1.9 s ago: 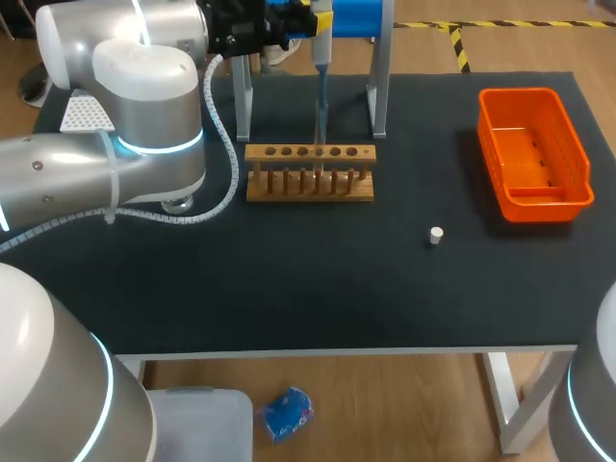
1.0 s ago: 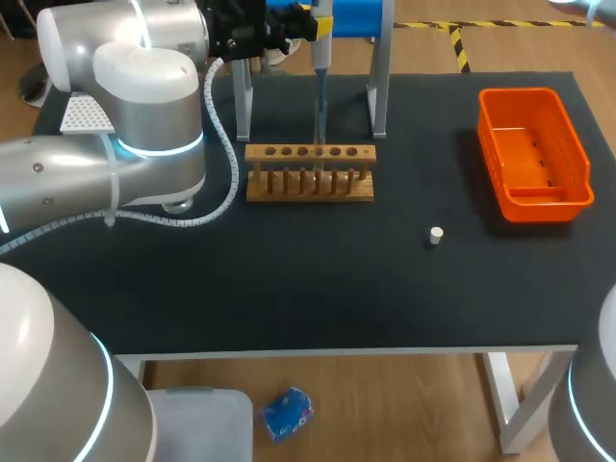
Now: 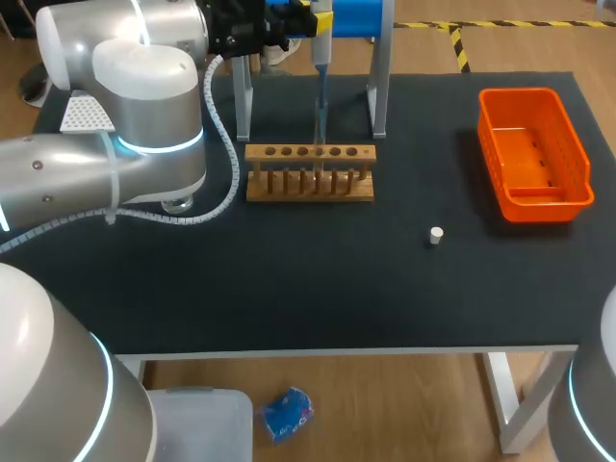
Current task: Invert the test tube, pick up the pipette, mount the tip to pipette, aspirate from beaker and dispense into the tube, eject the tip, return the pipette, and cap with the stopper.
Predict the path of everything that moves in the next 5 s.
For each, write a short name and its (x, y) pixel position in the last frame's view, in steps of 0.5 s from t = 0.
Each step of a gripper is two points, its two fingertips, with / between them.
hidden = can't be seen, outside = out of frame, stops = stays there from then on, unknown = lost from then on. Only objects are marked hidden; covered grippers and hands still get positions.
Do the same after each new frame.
robot's right gripper: outside outside (391, 56)/(404, 17) (396, 103)/(413, 64) (396, 110)/(413, 72) (389, 139)/(406, 101) (378, 138)/(392, 101) (366, 137)/(381, 101) stops

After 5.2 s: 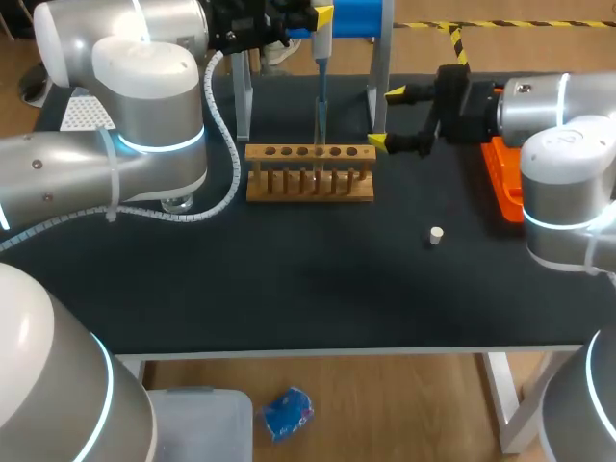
grey and blue pipette with blue tip: (322, 36) (323, 29) (324, 22) (326, 14) (327, 9) (328, 6) (329, 4) (311, 6) (290, 49) (300, 78) (309, 95)
robot's left gripper: (324, 1)/(332, 8) outside/(334, 1) outside outside outside outside outside outside (296, 10)/(303, 20) (311, 43)/(319, 55) (315, 47)/(323, 59)
robot's right gripper: (367, 137)/(381, 101) (367, 137)/(381, 101) (367, 137)/(381, 101) (367, 137)/(381, 101) (367, 137)/(381, 101) (367, 137)/(381, 101) (367, 137)/(381, 101) (367, 137)/(381, 101) (371, 151)/(383, 114) (395, 193)/(398, 151) (399, 194)/(402, 152)

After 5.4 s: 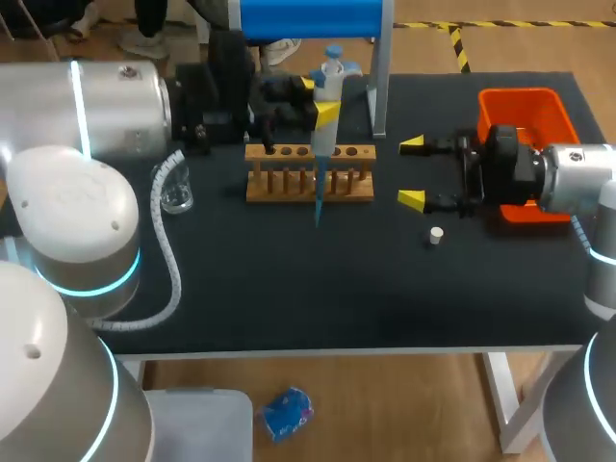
grey and blue pipette with blue tip: (324, 128) (328, 151) (329, 152) (329, 152) (329, 152) (327, 153) (326, 153) (355, 144) (423, 123) (486, 106) (528, 106)
robot's left gripper: (332, 90)/(339, 101) (333, 120)/(340, 132) (333, 120)/(340, 132) (333, 121)/(340, 133) (333, 121)/(340, 133) (332, 121)/(339, 133) (331, 121)/(338, 133) (324, 106)/(348, 148) (324, 106)/(349, 149) (336, 68)/(367, 107) (405, 17)/(435, 53)
robot's right gripper: (395, 193)/(395, 151) (366, 188)/(363, 144) (341, 172)/(336, 130) (328, 177)/(325, 133) (313, 176)/(315, 137) (308, 160)/(309, 148) (306, 161)/(307, 148) (320, 153)/(320, 141) (395, 129)/(394, 116) (473, 108)/(472, 96) (534, 95)/(534, 84)

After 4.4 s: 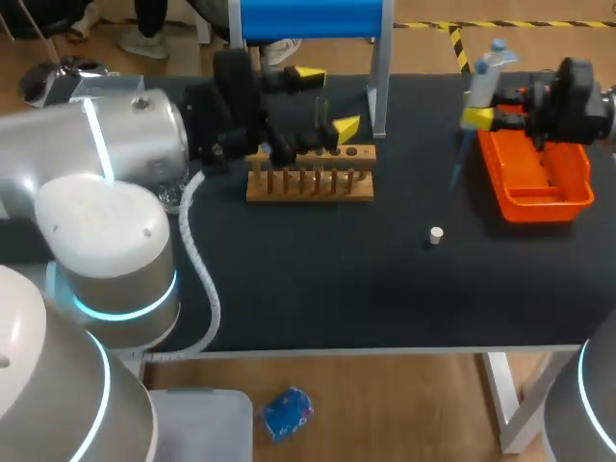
grey and blue pipette with blue tip: (477, 106) (520, 106) (562, 106) (587, 105) stops
robot's left gripper: (326, 78)/(356, 119) (391, 24)/(421, 60) (451, 7)/(480, 40) (467, 7)/(497, 39) (468, 7)/(498, 39) (467, 7)/(497, 39) outside/(498, 32) outside/(539, 6) outside/(562, 9) outside/(582, 24) (589, 10)/(596, 23)
robot's right gripper: (459, 112)/(458, 100) (523, 96)/(523, 85) (566, 102)/(567, 92) (572, 109)/(573, 98) stops

